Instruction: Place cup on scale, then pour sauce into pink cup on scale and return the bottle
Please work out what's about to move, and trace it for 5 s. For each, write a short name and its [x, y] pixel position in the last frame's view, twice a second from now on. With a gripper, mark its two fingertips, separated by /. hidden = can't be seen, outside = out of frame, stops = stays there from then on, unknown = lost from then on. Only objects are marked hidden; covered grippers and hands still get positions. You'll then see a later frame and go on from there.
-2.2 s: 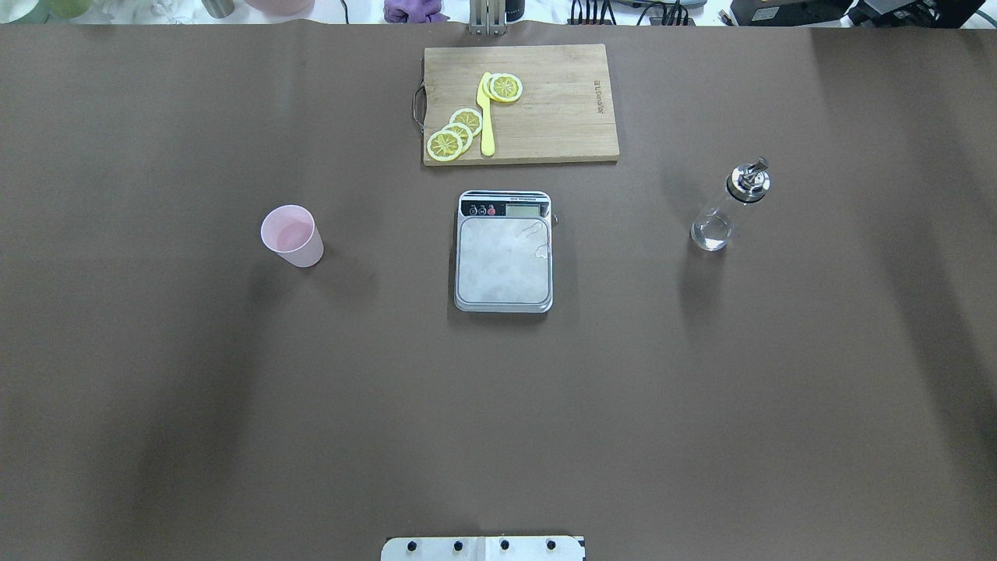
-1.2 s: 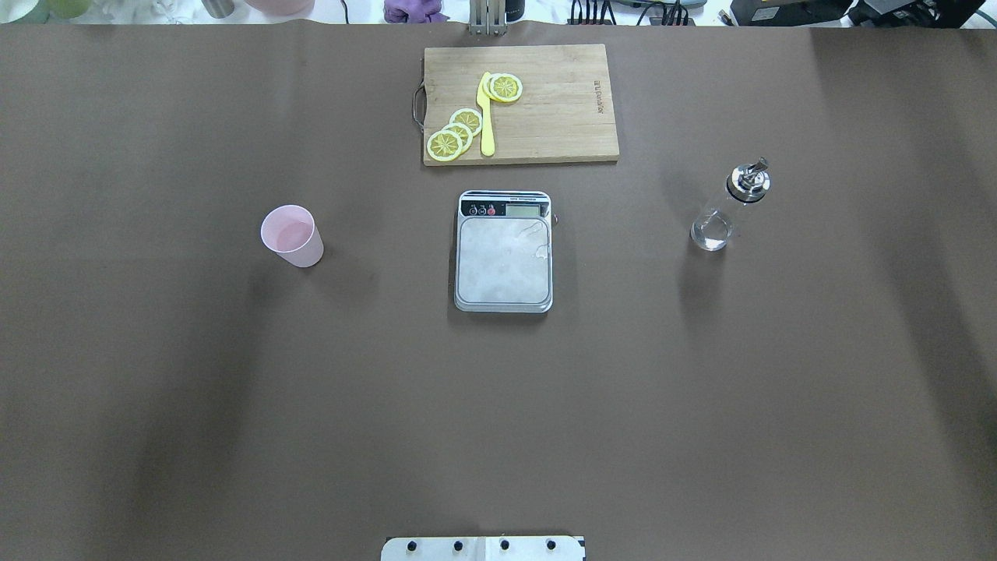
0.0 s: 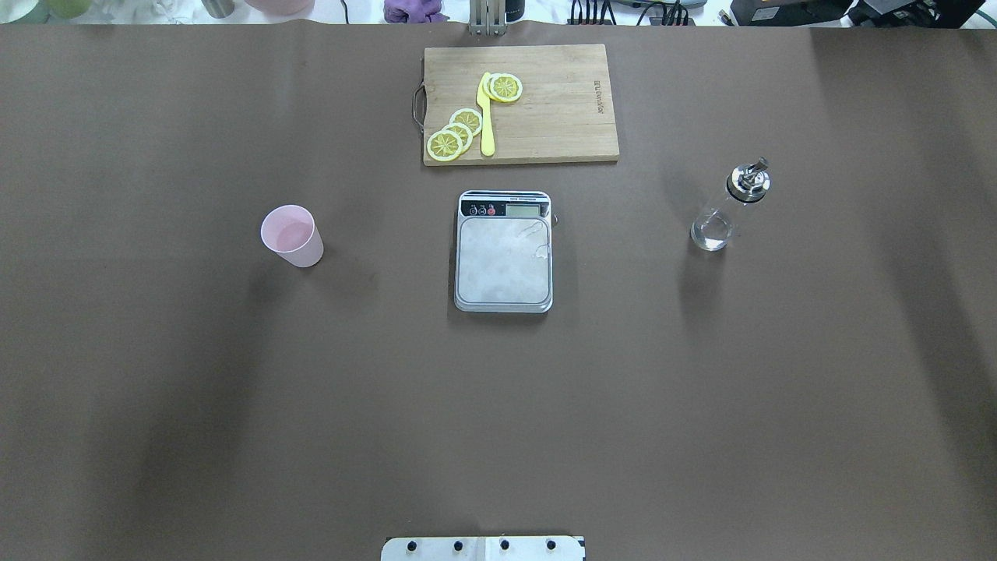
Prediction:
robot's left gripper: outside outside outside outside outside outside outside [43, 165]/[118, 147] [178, 208]/[243, 193] [210, 223]/[270, 208] [230, 233]/[286, 222]

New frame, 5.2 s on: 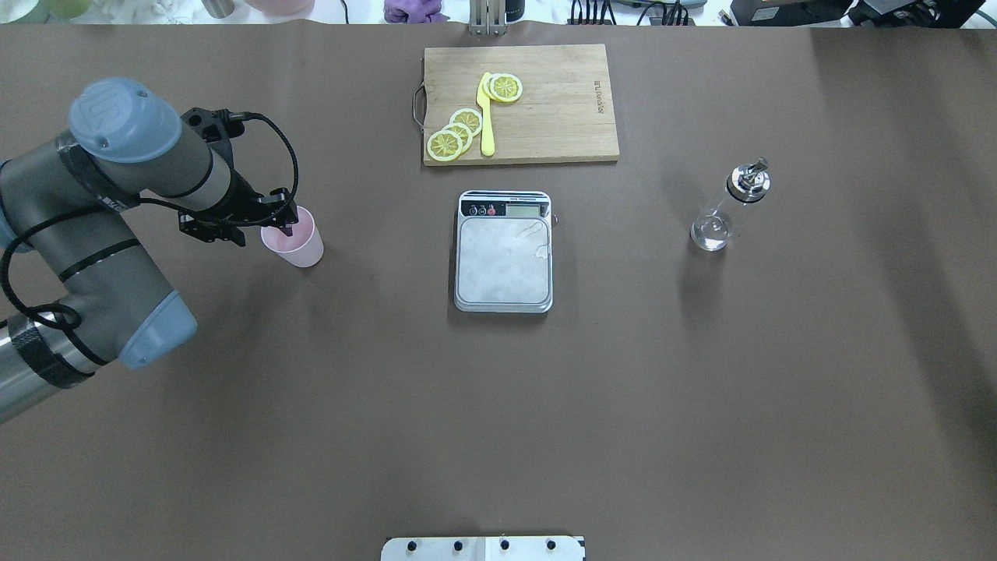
pink plastic cup: [293, 235] [294, 235] [302, 229] [314, 203] [409, 200] [485, 228] [499, 241] [506, 248] stops
robot's left gripper: [237, 236]/[285, 226] [256, 234]/[279, 229] [267, 228]/[271, 227] [286, 200]/[288, 199] [385, 202]/[386, 202] [459, 235]/[460, 234] [478, 253]/[480, 252] [481, 254]/[483, 253] [465, 253]/[501, 234] [390, 238]/[451, 210] [243, 208]/[314, 199]

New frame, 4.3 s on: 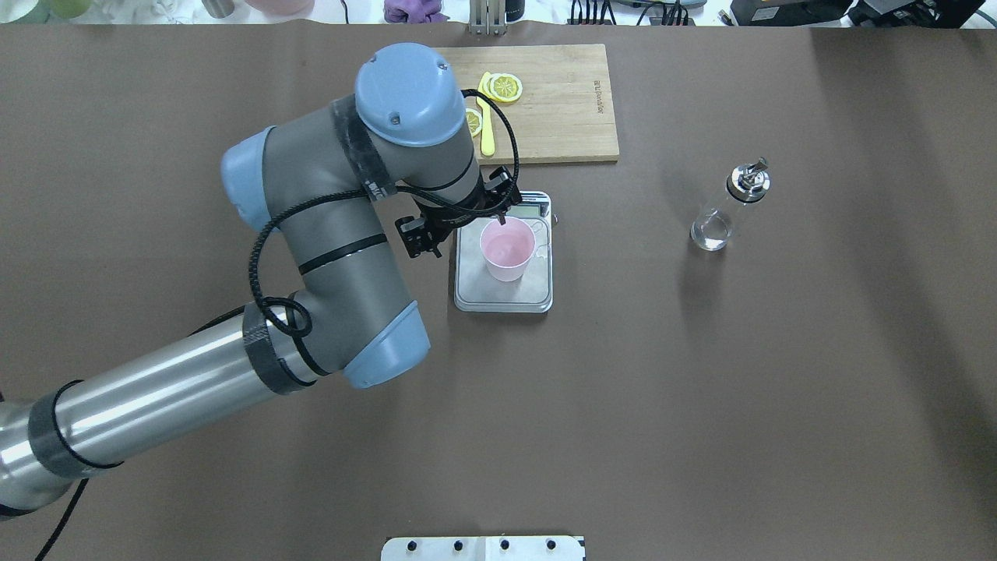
robot's left gripper: [437, 246]/[494, 218] [327, 224]/[393, 203] [139, 194]/[213, 196] outside outside outside stops
robot's right gripper: outside outside [990, 139]/outside [864, 172]/[917, 154] [799, 205]/[851, 184] [752, 236]/[801, 217] [736, 238]/[787, 218] [708, 232]/[758, 211] [699, 229]/[748, 207] [703, 227]/[753, 204] [706, 222]/[756, 199]

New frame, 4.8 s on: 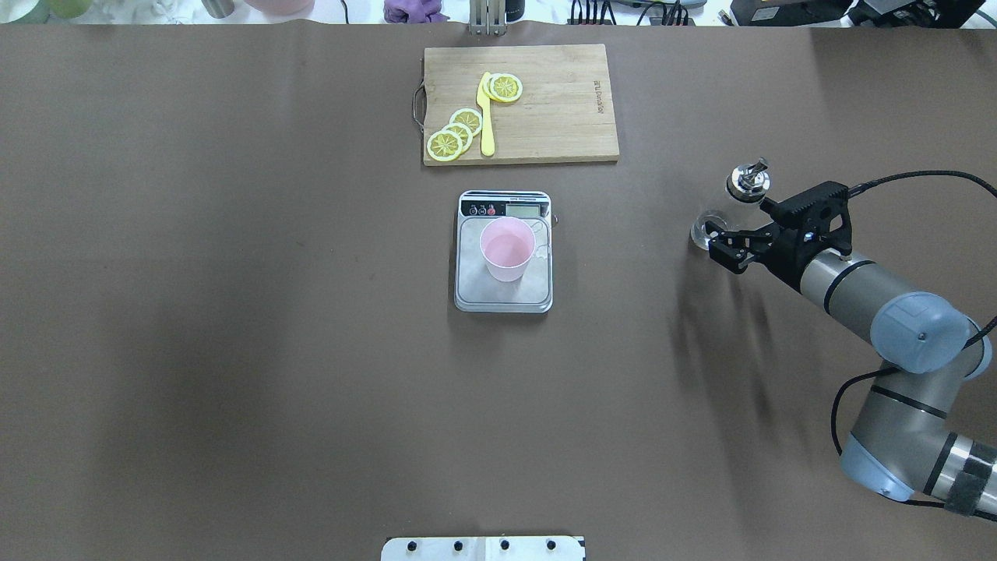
clear glass bottle with metal spout: [729, 207] [727, 205] [725, 203] [720, 180] [706, 154] [671, 174] [674, 185] [675, 192] [650, 197] [630, 196] [621, 192]
robot's right gripper: [706, 224]/[756, 201] [701, 217]/[749, 196] [703, 210]/[739, 194] [697, 182]/[735, 165] [689, 157]/[732, 130] [653, 187]/[688, 151] [659, 200]/[680, 161] [657, 212]/[668, 173] [636, 213]/[642, 175] [623, 209]/[626, 172] [619, 207]/[620, 171]

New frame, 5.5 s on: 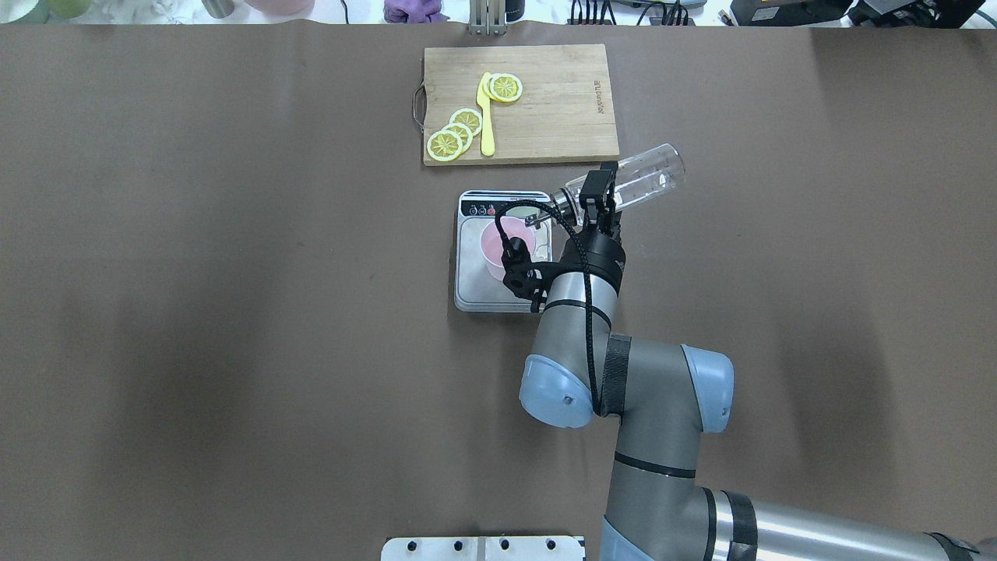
clear glass bottle with metal spout: [617, 185] [617, 179] [615, 178] [608, 184] [614, 178] [653, 152] [695, 151] [730, 163] [766, 169] [783, 180] [785, 183]
robot's right gripper: [614, 200]/[609, 165] [616, 193]/[606, 159] [613, 192]/[605, 158] [600, 199]/[604, 164] [595, 196]/[613, 160] [639, 169]/[670, 133] [686, 164]/[728, 138] [705, 168]/[746, 153] [743, 169]/[782, 157] [761, 181]/[799, 170] [763, 183]/[801, 173]

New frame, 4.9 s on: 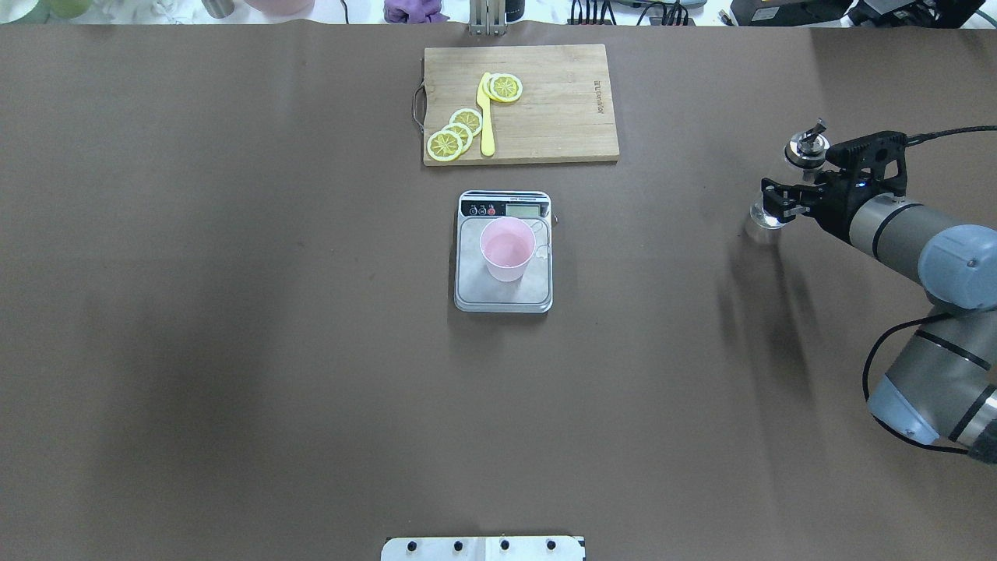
robot's right gripper: [763, 183]/[801, 172] [762, 185]/[799, 174] [760, 186]/[797, 176] [752, 187]/[805, 172] [762, 195]/[815, 179] [809, 198]/[861, 183] [900, 131]/[950, 129] [981, 71]/outside outside outside outside

